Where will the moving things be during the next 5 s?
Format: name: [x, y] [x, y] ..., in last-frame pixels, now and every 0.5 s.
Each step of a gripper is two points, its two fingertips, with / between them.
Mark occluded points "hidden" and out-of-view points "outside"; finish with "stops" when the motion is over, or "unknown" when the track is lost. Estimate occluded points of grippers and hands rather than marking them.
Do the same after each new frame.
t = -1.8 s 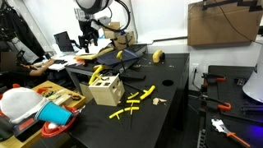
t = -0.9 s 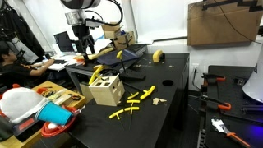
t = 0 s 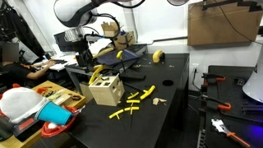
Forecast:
gripper: [92, 67]/[88, 72] [93, 68]/[89, 73] [93, 72]/[90, 78] [93, 73]/[92, 78] [92, 71]/[92, 77] [91, 68]/[91, 75] [91, 68]/[90, 74] [92, 69]/[92, 75] [95, 72]/[94, 78] [96, 73]/[96, 79] [96, 76]/[96, 78]

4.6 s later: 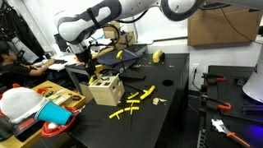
large yellow T-handle hex key: [97, 77] [94, 77] [92, 76] [88, 76] [84, 75] [84, 75] [87, 71] [89, 66] [94, 59] [104, 46] [108, 42]
wooden shape sorter box: [107, 90] [105, 91] [102, 91] [100, 92] [97, 93] [96, 94] [97, 94] [99, 94] [101, 93] stops
gripper: [96, 74]/[96, 79] [96, 76]/[96, 78] [93, 76]/[92, 78] [85, 73]/[84, 75] [83, 73]/[81, 75] [82, 73]/[81, 75] [87, 73]/[85, 75] [89, 65]/[86, 67] [94, 53]/[92, 54] [102, 37]/[99, 39] [107, 35]/[105, 36]

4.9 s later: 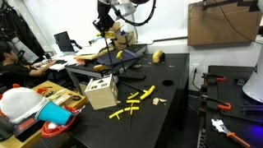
large yellow T-handle hex key: [107, 42] [113, 44] [119, 46] [125, 48] [126, 51] [124, 56] [123, 57] [123, 58] stops
gripper: [105, 35]/[102, 36] [113, 37]/[111, 39] [120, 38]/[118, 40] [126, 41]/[123, 42] [128, 44]/[125, 45] [126, 48]/[123, 49] [126, 50]/[123, 50] [126, 51]/[123, 52] [124, 52]/[122, 53] stops

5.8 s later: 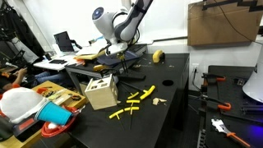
gripper: [124, 54]/[122, 54] [124, 54]/[121, 55] [124, 55]/[121, 56] [125, 55]/[122, 56] [125, 55]/[123, 56] [124, 56]/[121, 56] [124, 57]/[118, 59] [125, 56]/[114, 59] [121, 54]/[109, 58] [112, 51]/[100, 55] [105, 53]/[93, 55]

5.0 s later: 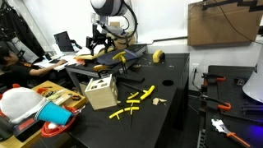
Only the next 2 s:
gripper: [105, 53]/[93, 55] [103, 57]/[91, 56] [113, 53]/[102, 52] [122, 44]/[112, 45] [128, 35]/[120, 35]

